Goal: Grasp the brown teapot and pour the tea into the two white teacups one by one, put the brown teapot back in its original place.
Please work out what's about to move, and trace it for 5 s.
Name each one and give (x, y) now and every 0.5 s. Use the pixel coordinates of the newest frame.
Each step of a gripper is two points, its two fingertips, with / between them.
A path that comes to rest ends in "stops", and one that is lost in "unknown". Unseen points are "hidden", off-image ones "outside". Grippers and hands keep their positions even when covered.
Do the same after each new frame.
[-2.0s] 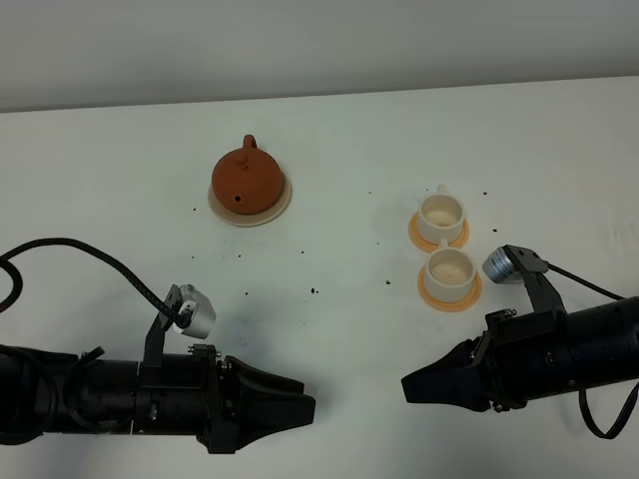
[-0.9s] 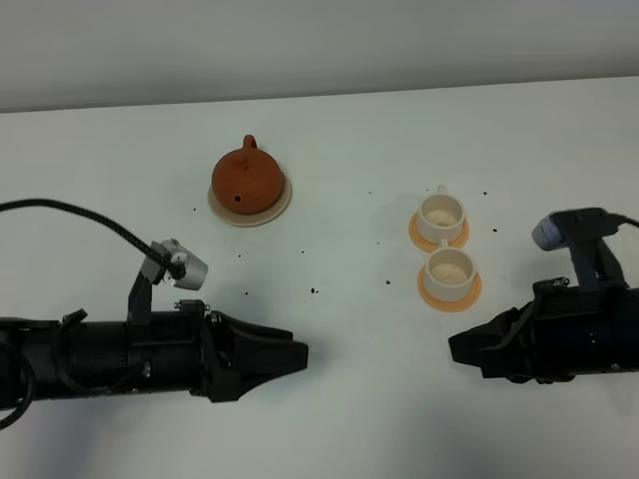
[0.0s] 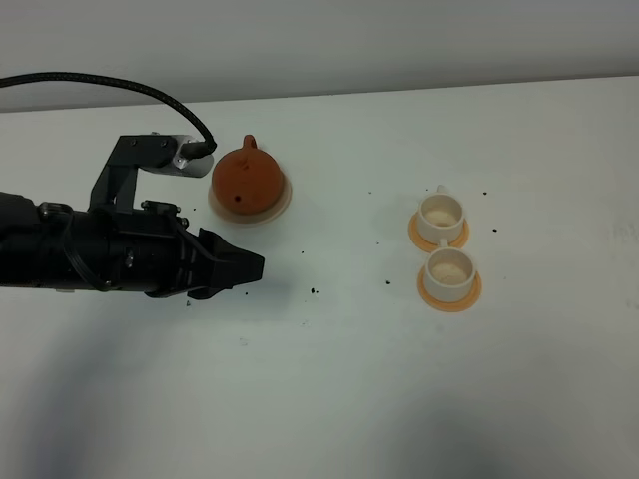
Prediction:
left gripper: (264, 268)/(250, 260) (261, 265)/(247, 257) (256, 237)/(243, 228) (225, 175)/(216, 166) (239, 142)/(252, 118) (296, 101)/(317, 78) (290, 134)/(316, 117) (281, 139)/(307, 122) (272, 144)/(299, 126) (262, 145)/(290, 126) (238, 140)/(269, 121)

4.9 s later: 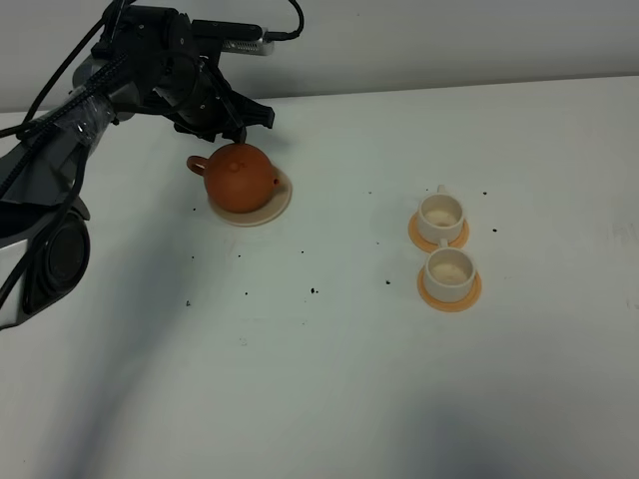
left gripper: (241, 140)/(272, 121) (224, 144)/(256, 124) (195, 150)/(229, 126) (190, 160)/(225, 131) (187, 171)/(222, 139) (173, 131)/(201, 112) (183, 136)/(199, 121) (170, 175)/(185, 163) (159, 188)/(172, 180) (181, 183)/(194, 176) (197, 180)/(210, 173)

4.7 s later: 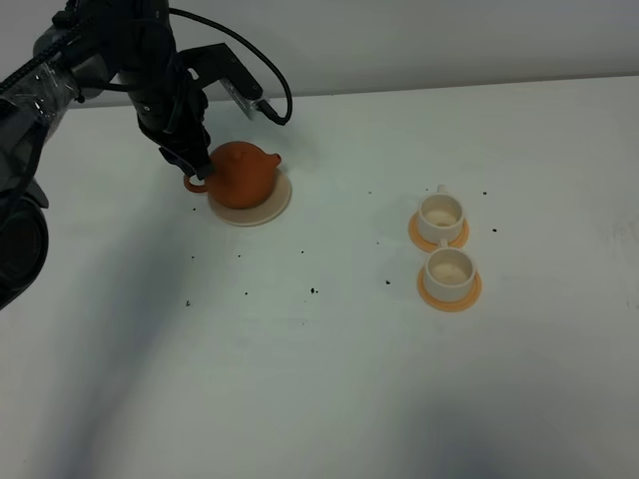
brown teapot: (240, 175) (240, 175) (240, 175) (240, 175) (241, 173) (246, 169) (254, 165) (257, 165) (257, 161) (259, 157) (294, 144)
round beige saucer: (250, 196) (250, 196) (250, 196) (250, 196) (250, 194) (254, 189) (262, 185) stops
left gripper: (198, 178)/(210, 171) (197, 181)/(210, 175) (197, 186)/(209, 180) (198, 193)/(209, 186) (200, 193)/(211, 186) (203, 191)/(214, 184) (214, 189)/(224, 182) (215, 190)/(225, 183) (214, 185)/(225, 178) (214, 180)/(225, 173) (244, 169)/(256, 161)

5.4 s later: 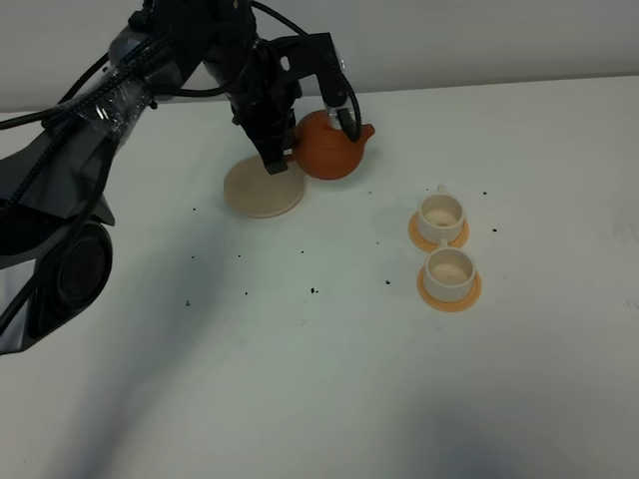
brown teapot: (329, 146) (363, 143) (378, 141) (383, 152) (389, 170) (392, 173) (390, 170) (401, 163) stops
left gripper: (275, 172)/(288, 163) (307, 174)/(320, 157) (319, 173)/(334, 150) (322, 173)/(338, 151) (337, 171)/(349, 158) (343, 166)/(354, 156) (343, 160)/(353, 151) (356, 148)/(365, 140) (361, 141)/(370, 133) (361, 137)/(370, 130) (363, 132)/(372, 125)

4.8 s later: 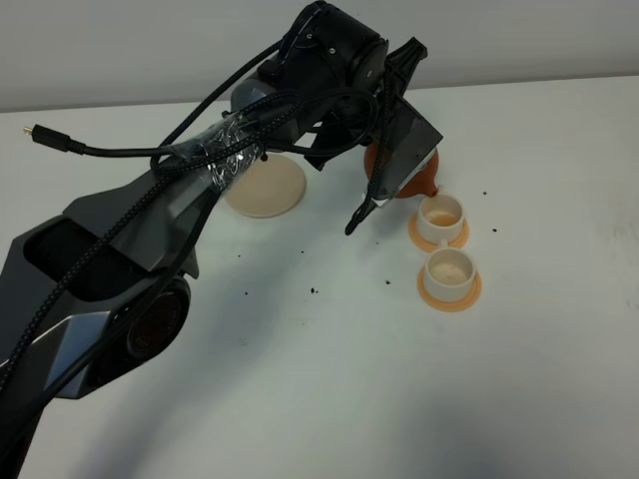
brown teapot: (400, 161) (402, 157) (406, 151) (407, 147) (410, 144) (410, 142) (411, 140) (415, 137) (418, 136) (420, 136) (404, 144)
left gripper: (361, 135)/(370, 128) (365, 129)/(374, 122) (371, 120)/(380, 113) (373, 115)/(382, 108) (376, 111)/(385, 104) (378, 108)/(387, 101) (380, 106)/(389, 99) (384, 102)/(393, 95) (387, 101)/(396, 94) (388, 102)/(397, 95) (366, 117)/(376, 110)

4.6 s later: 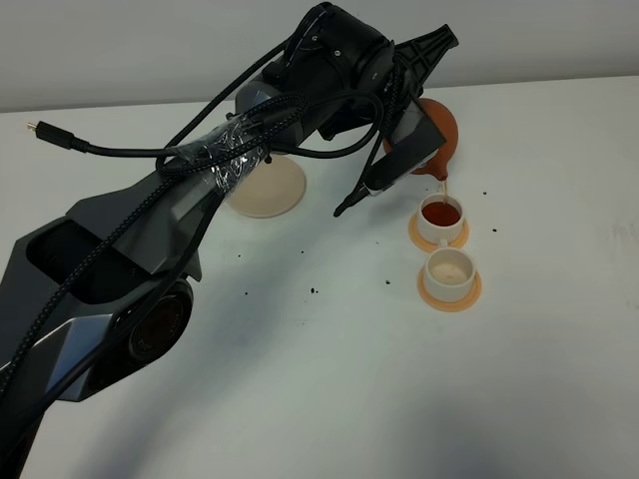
brown teapot: (420, 137) (400, 145) (380, 154) (388, 158) (418, 167) (409, 210) (376, 231) (353, 241) (367, 232) (383, 229) (389, 223)
left gripper: (388, 103)/(397, 96) (361, 121)/(370, 114) (333, 139)/(344, 132) (337, 169)/(350, 156) (371, 199)/(383, 189) (362, 236)/(377, 225) (328, 261)/(341, 248) (304, 267)/(315, 253) (315, 235)/(325, 225) (333, 221)/(341, 212) (341, 208)/(348, 199)

